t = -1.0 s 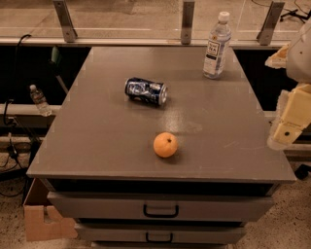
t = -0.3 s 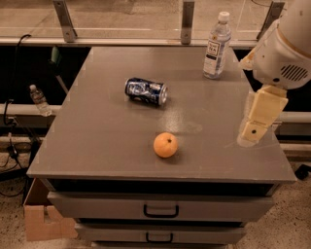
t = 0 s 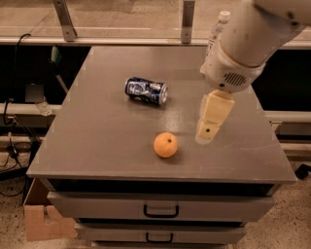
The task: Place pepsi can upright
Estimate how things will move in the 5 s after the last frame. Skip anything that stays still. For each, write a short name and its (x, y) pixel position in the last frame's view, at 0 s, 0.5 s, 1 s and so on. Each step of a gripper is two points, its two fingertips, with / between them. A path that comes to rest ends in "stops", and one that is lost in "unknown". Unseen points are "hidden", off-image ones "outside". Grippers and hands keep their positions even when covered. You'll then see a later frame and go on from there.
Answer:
blue Pepsi can: (146, 91) (146, 91) (146, 91) (146, 91) (146, 91) (146, 91) (146, 86) (146, 79) (146, 71) (149, 65) (154, 66)
robot gripper: (202, 140)/(202, 70) (170, 127)/(175, 66) (150, 113)/(157, 61) (138, 108)/(147, 59) (129, 106)/(138, 60) (128, 103)/(136, 74) (129, 96)/(135, 74) (130, 86)/(136, 65) (131, 77)/(137, 57) (135, 69)/(139, 49) (141, 69)/(145, 49)

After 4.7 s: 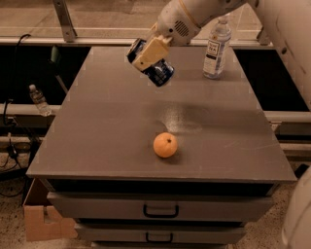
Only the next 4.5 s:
blue Pepsi can: (151, 63) (156, 68) (160, 73) (165, 78) (170, 87) (171, 94) (174, 100) (176, 105) (179, 109) (182, 110)
robot gripper: (136, 66)/(140, 47) (144, 70)/(147, 49) (152, 75)/(154, 52) (159, 80)/(160, 56) (166, 88)/(166, 64) (168, 96)/(168, 71) (172, 103)/(170, 78) (176, 110)/(172, 83) (187, 120)/(173, 79) (200, 126)/(178, 71)

